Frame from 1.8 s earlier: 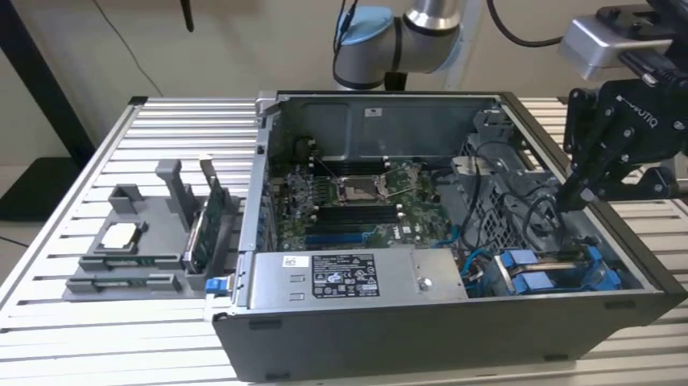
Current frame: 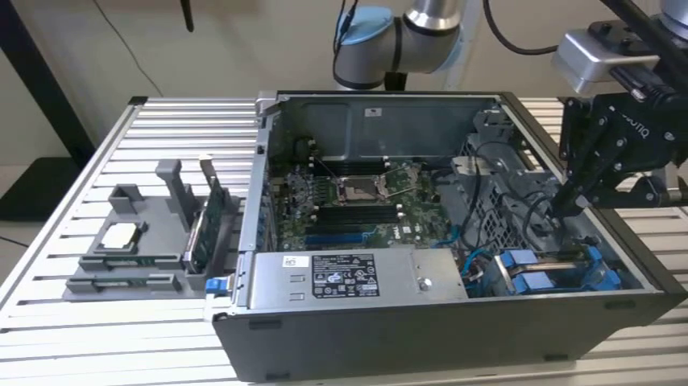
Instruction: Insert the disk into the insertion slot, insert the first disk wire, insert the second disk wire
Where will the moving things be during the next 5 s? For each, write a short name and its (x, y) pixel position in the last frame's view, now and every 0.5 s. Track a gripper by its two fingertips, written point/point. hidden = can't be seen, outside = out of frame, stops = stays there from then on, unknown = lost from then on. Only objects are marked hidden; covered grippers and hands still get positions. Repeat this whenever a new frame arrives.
gripper: (562, 206)/(565, 211) (561, 208)/(564, 213) (560, 209)/(563, 214) (560, 210)/(563, 215) (559, 211)/(562, 216) (558, 213)/(561, 218) (556, 218)/(559, 223) (556, 223)/(559, 228) (557, 227)/(560, 232) (557, 231)/(560, 236) (557, 234)/(560, 238)

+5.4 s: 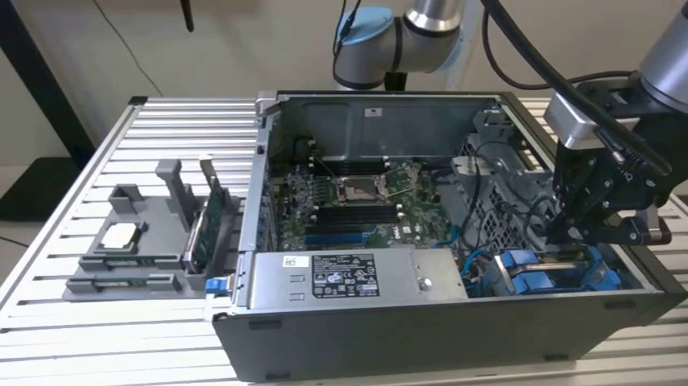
gripper: (557, 234)/(560, 239) (556, 235)/(559, 239) (555, 236)/(558, 241) (556, 238)/(558, 243) (560, 240)/(563, 244) (560, 242)/(562, 246) (559, 243)/(562, 248) (560, 244)/(562, 249) (558, 247)/(561, 252) (561, 238)/(567, 248) (568, 228)/(575, 239)

